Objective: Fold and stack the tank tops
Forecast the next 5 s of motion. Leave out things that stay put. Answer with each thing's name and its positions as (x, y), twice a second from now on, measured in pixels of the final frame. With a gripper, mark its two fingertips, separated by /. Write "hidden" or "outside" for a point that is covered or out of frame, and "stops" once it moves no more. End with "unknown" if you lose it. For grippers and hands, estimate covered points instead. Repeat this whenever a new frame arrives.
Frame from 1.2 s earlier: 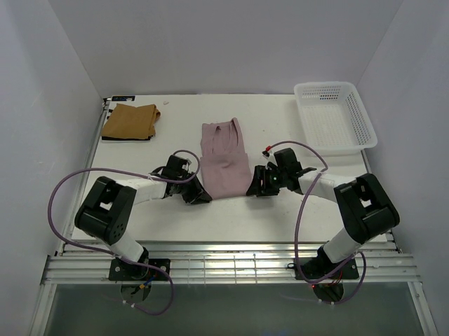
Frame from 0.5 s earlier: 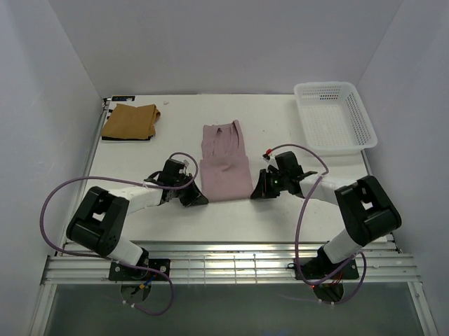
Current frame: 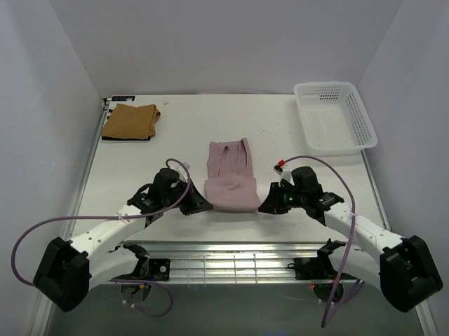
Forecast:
pink tank top: (232, 177) (232, 171) (232, 169) (232, 167) (230, 164) stops
robot's left gripper: (212, 207)/(212, 207) (213, 183)/(213, 183) (206, 162)/(206, 162) (207, 151)/(207, 151) (207, 149)/(207, 149) (203, 145)/(218, 136) (212, 148)/(227, 139) (212, 149)/(227, 140) (204, 144)/(220, 136) (199, 168)/(215, 160) (206, 169)/(220, 161)
robot's right gripper: (259, 209)/(259, 209) (261, 182)/(261, 181) (260, 162)/(260, 162) (257, 149)/(258, 149) (253, 147)/(254, 147) (247, 142)/(262, 143) (231, 143)/(243, 144) (231, 144)/(243, 145) (243, 138)/(257, 136) (253, 159)/(268, 157) (254, 159)/(270, 156)

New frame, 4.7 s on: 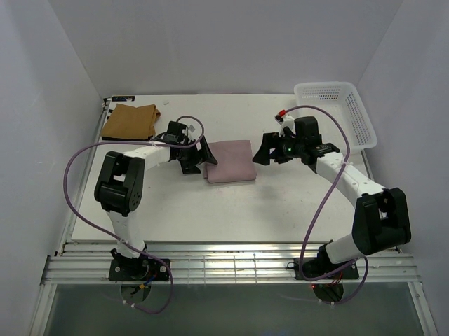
pink tank top: (230, 162) (230, 162) (236, 159) (239, 157) (209, 149) (182, 140) (172, 126) (165, 116) (160, 111) (149, 114) (138, 118)
robot's left gripper: (200, 171)/(216, 163) (210, 168)/(223, 161) (217, 166)/(224, 162) (224, 162)/(224, 162) (199, 153)/(199, 153) (165, 130)/(165, 130) (158, 110)/(158, 110) (152, 101)/(152, 101) (150, 93)/(150, 93) (129, 98)/(129, 98) (115, 123)/(120, 124)
robot's right gripper: (253, 159)/(269, 156) (254, 159)/(270, 156) (255, 159)/(271, 156) (259, 159)/(275, 156) (262, 160)/(279, 157) (265, 159)/(283, 155) (267, 162)/(285, 159) (267, 161)/(286, 158) (267, 163)/(286, 160) stops

